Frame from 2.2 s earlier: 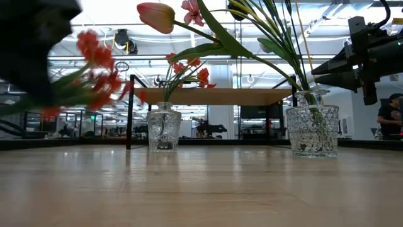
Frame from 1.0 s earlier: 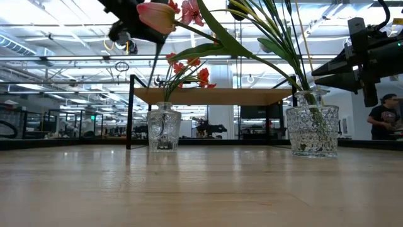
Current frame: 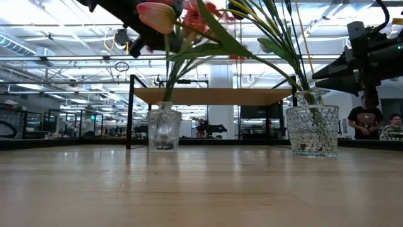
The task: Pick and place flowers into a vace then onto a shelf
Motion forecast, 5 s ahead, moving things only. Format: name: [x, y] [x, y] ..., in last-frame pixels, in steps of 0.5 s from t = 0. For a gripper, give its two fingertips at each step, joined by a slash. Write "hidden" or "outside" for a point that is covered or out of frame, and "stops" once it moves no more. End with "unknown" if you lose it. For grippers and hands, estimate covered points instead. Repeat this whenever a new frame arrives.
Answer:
large red flower bunch: [186, 41] [192, 54] [200, 64] [201, 66] [197, 66] [194, 66] [192, 62] stops
small red flower bunch: [178, 81] [178, 81] [183, 83] [181, 83] [174, 83] [167, 83] [165, 80] stops
robot's left gripper: [185, 54]/[185, 54] [184, 65]/[185, 65] [183, 83]/[183, 83] [181, 89]/[184, 88] [175, 90]/[186, 85] [169, 91]/[186, 83] [172, 83]/[181, 77] [173, 82]/[175, 81] [165, 85]/[179, 73] [159, 68]/[175, 52] [143, 80]/[156, 66]
robot's right gripper: [316, 81]/[318, 86] [316, 82]/[318, 87] [316, 82]/[318, 87] [316, 83]/[318, 88] [316, 83]/[318, 88] [316, 83]/[318, 88] [316, 84]/[318, 90] [316, 85]/[318, 90] [316, 85]/[318, 90] [316, 86]/[319, 91] [316, 89]/[319, 95]

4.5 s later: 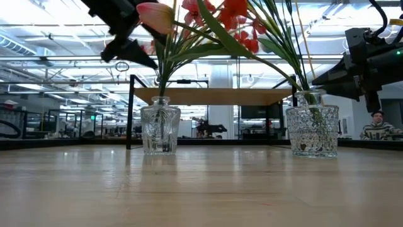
pink tulip with green leaves: [224, 49] [224, 49] [224, 49] [224, 49] [224, 49] [224, 49] [223, 49] [222, 49] [222, 49] [222, 49] [211, 53]
robot's left gripper: [159, 68]/[175, 52] [143, 80]/[156, 66] [119, 88]/[137, 74] [105, 93]/[125, 79] [104, 92]/[126, 78] stops
robot's right gripper: [316, 86]/[319, 91] [316, 89]/[319, 95] [313, 81]/[315, 87] [312, 46]/[311, 54] [338, 78]/[334, 93] [339, 93]/[330, 109] [337, 94]/[327, 109] [321, 83]/[311, 99] [317, 85]/[305, 97] [302, 93]/[295, 104] [290, 98]/[287, 108]

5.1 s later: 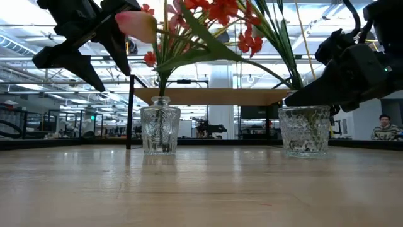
wide textured glass vase: [304, 127] [300, 112] [296, 71] [292, 52] [287, 31] [277, 26] [268, 47] [260, 71] [256, 76] [253, 75] [252, 75]
pink tulip with green leaves: [209, 54] [210, 40] [227, 3] [259, 2] [277, 1] hidden [250, 4] [241, 11] [237, 13] stops
pink flower bunch with grassy leaves: [264, 43] [271, 30] [291, 5] [293, 2] hidden hidden hidden [246, 16] [243, 15] stops
robot's left gripper: [105, 92]/[128, 77] [105, 92]/[128, 77] [106, 91]/[128, 77] [108, 91]/[129, 77] [109, 90]/[130, 77] [112, 89]/[132, 76] [113, 89]/[133, 76] [112, 89]/[131, 76] [118, 84]/[137, 69] [162, 5]/outside [175, 26]/[179, 9]
robot's right gripper: [290, 99]/[287, 108] [286, 83]/[285, 96] [284, 46]/[285, 63] [282, 35]/[284, 51] [277, 13]/[279, 31] [264, 6]/[272, 19] [258, 35]/[268, 44] [250, 61]/[260, 68] [246, 71]/[257, 79] [247, 71]/[257, 79] [244, 68]/[255, 77]

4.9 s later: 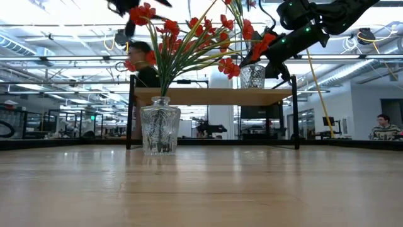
pink tulip with green leaves: [235, 13] [233, 11] [230, 9] [228, 11] [230, 12] [232, 13] [232, 13] [230, 14] [228, 15] [226, 17] [224, 18]
pink flower bunch with grassy leaves: [241, 15] [240, 13] [239, 11] [240, 11] [246, 11] [253, 10] stops
robot's left gripper: [170, 18]/[173, 6] [192, 37]/[196, 13] [189, 31]/[190, 10] [189, 9]/[189, 2] [223, 8]/[223, 7] [230, 5]/[231, 4] outside outside outside [233, 0]/outside outside

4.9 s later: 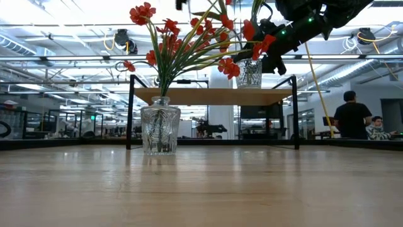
wide textured glass vase: [249, 73] [248, 73] [247, 73] [247, 73] [249, 73] [251, 73] [252, 73] [252, 73] [253, 73] [256, 73] [260, 73]
pink tulip with green leaves: [224, 18] [223, 17] [221, 16] [220, 17] [222, 18] [224, 18] [226, 19] [228, 20] [229, 20] [233, 20] [236, 20]
pink flower bunch with grassy leaves: [256, 10] [254, 10] [253, 10] [253, 10] [255, 10] [258, 10] [259, 10] [251, 11] [243, 11] [247, 11] [253, 10]
robot's left gripper: outside outside outside [160, 11]/outside [156, 25]/[180, 0] stops
robot's right gripper: [241, 68]/[251, 76] [240, 67]/[251, 76] [238, 63]/[250, 74] [238, 64]/[250, 74] [240, 63]/[252, 72] [241, 59]/[254, 69] [241, 60]/[253, 69] [241, 60]/[253, 68] [243, 60]/[255, 69] [245, 59]/[258, 71] [249, 59]/[262, 73]

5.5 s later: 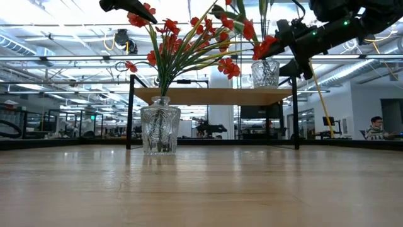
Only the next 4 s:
robot's left gripper: [158, 24]/outside [158, 25]/[181, 1] [159, 27]/[182, 4] [158, 27]/[181, 2] [147, 21]/outside [138, 75]/[174, 53] [135, 127]/[176, 121] [148, 133]/[187, 128] [139, 141]/[175, 138]
robot's right gripper: [260, 54]/[270, 70] [262, 53]/[274, 70] [265, 51]/[277, 65] [269, 41]/[280, 56] [275, 28]/[282, 47] [276, 29]/[284, 48] [277, 37]/[286, 55] [283, 52]/[292, 66] [284, 51]/[291, 66]

